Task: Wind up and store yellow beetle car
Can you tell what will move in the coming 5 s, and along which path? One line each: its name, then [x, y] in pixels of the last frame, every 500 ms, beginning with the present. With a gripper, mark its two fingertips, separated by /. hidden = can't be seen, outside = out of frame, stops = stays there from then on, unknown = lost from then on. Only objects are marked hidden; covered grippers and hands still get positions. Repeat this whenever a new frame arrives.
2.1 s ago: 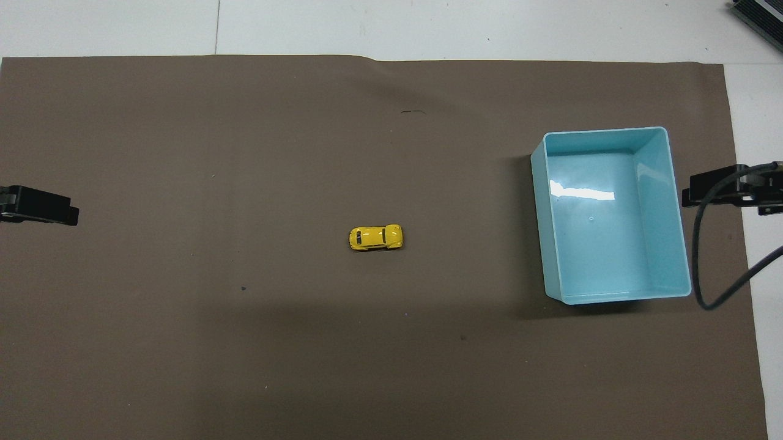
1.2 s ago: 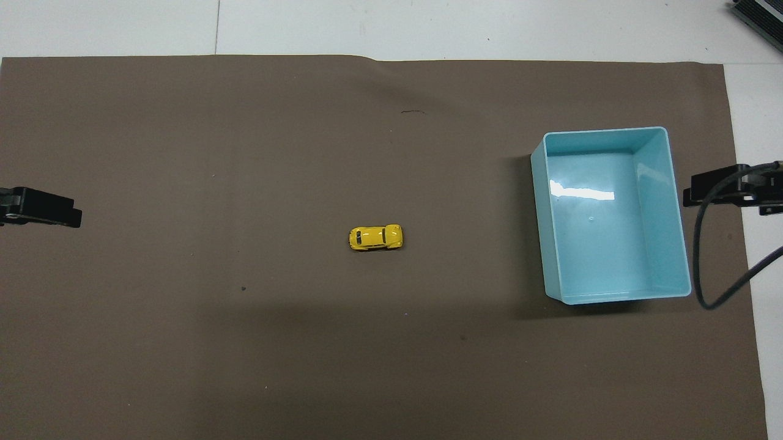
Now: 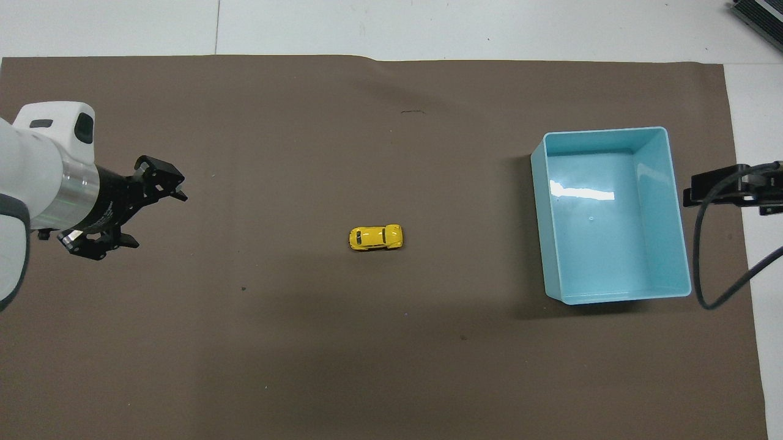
yellow beetle toy car: [376, 237] [376, 237] [376, 237] [376, 237] [376, 237] [376, 237] [376, 237] [376, 239] [372, 238] [354, 235] [327, 230]
robot's left gripper: [179, 196]/[134, 239] [223, 175]/[210, 230] [295, 195]/[296, 243] [333, 202]/[341, 247] [363, 217]/[370, 259] [368, 215]/[376, 255] [369, 222]/[375, 251] [372, 226]/[372, 247] [369, 226]/[369, 246] [348, 223]/[350, 243] [320, 219]/[323, 239]

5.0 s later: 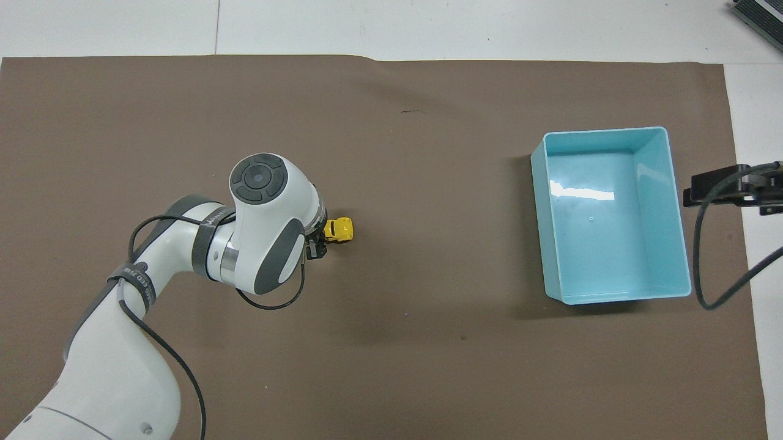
yellow beetle toy car: [327, 230] [321, 229] [329, 228] [422, 221] [503, 211] [510, 211] stops
robot's left gripper: [320, 219]/[323, 239] [313, 218]/[316, 238] [301, 203]/[306, 241] [302, 195]/[308, 236] [302, 184]/[308, 226] [294, 162]/[300, 207] [277, 139]/[279, 188] [247, 128]/[237, 181] [202, 134]/[179, 184] [156, 152]/[118, 193] [115, 172]/[64, 196]
robot's right gripper: [762, 206]/[690, 198] [762, 206]/[690, 198] [762, 206]/[690, 198] [762, 206]/[690, 198] [762, 206]/[690, 198] [762, 206]/[690, 198] [762, 206]/[690, 198] [745, 207]/[675, 208] [706, 201]/[641, 225] [676, 197]/[620, 241] [650, 189]/[611, 251]

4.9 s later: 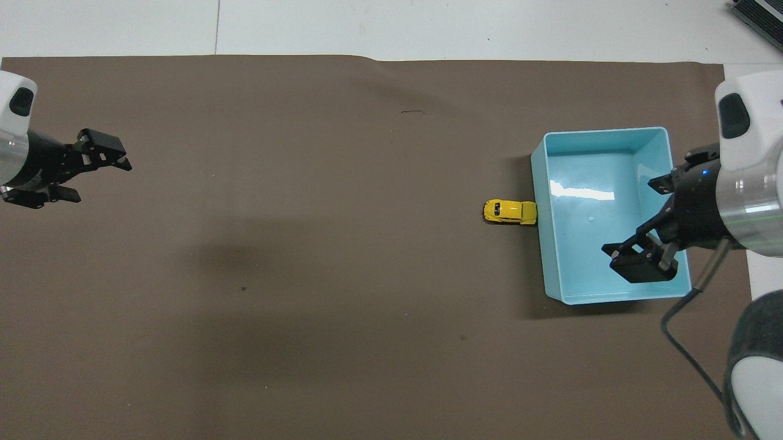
robot's left gripper: [124, 165]/[76, 195] [103, 181]/[47, 191] [65, 197]/outside [45, 214]/outside [72, 229]/outside [80, 238]/[5, 228] [79, 237]/[4, 228] [72, 236]/outside [64, 231]/outside stops
robot's right gripper: [655, 189]/[613, 248] [628, 189]/[603, 259] [610, 195]/[605, 269] [608, 197]/[614, 269] [597, 192]/[602, 261] [576, 186]/[581, 248] [557, 183]/[563, 240] [540, 181]/[547, 233] [534, 184]/[540, 233] [533, 182]/[538, 230] [527, 181]/[532, 227]

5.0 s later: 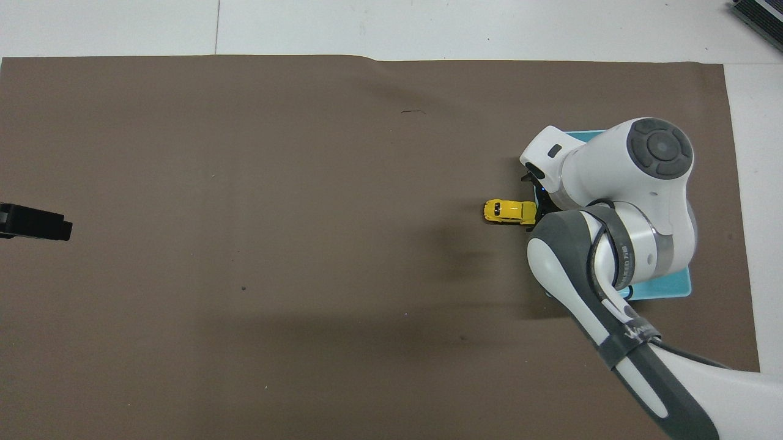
yellow beetle toy car: [510, 211] [510, 211] [510, 211] [510, 211] [510, 211] [508, 209] [499, 202] [497, 195] [501, 191] [509, 192] [523, 191]
robot's right gripper: [527, 181]/[532, 227] [518, 179]/[521, 222] [513, 182]/[517, 224] [508, 185]/[512, 226] [504, 193]/[507, 223] [502, 196]/[504, 217] [490, 191]/[491, 211] [489, 183]/[490, 204] [491, 180]/[492, 201] [500, 180]/[500, 203] [513, 180]/[514, 202]

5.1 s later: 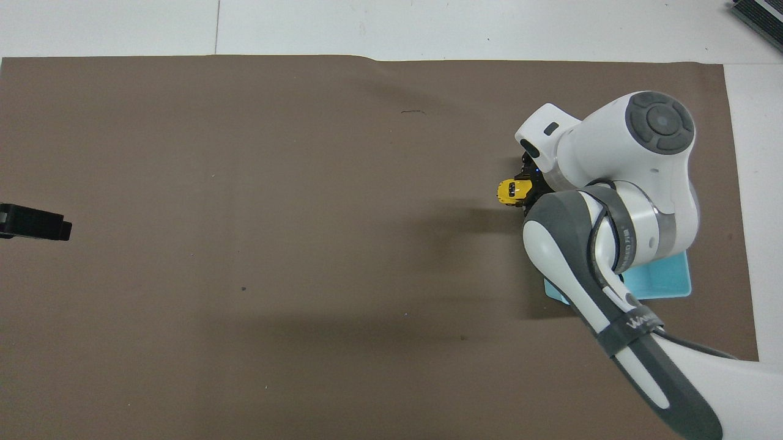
yellow beetle toy car: [529, 191] [565, 191] [589, 196] [603, 204] [615, 213] [614, 221] [603, 226] [599, 225] stops
robot's right gripper: [521, 179]/[522, 202] [556, 182]/[558, 205] [580, 184]/[583, 206] [598, 193]/[602, 215] [607, 203]/[611, 225] [606, 208]/[611, 230] [597, 215]/[601, 236] [591, 216]/[595, 236] [590, 216]/[594, 236] [590, 216]/[594, 236] [591, 204]/[599, 246]

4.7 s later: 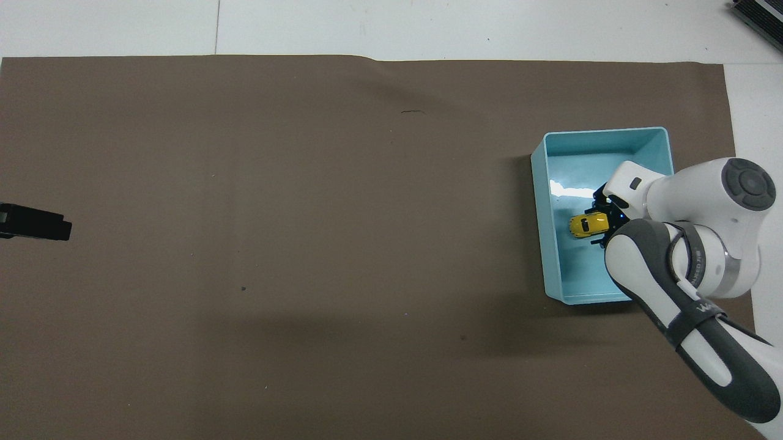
robot's right gripper: [590, 212]/[596, 240] [591, 203]/[599, 245] [594, 194]/[603, 236] [610, 182]/[620, 228] [620, 173]/[629, 220] [631, 163]/[640, 213] [643, 156]/[651, 209] [643, 154]/[651, 207] [657, 139]/[660, 196] [705, 139]/[701, 200] [718, 156]/[697, 215]

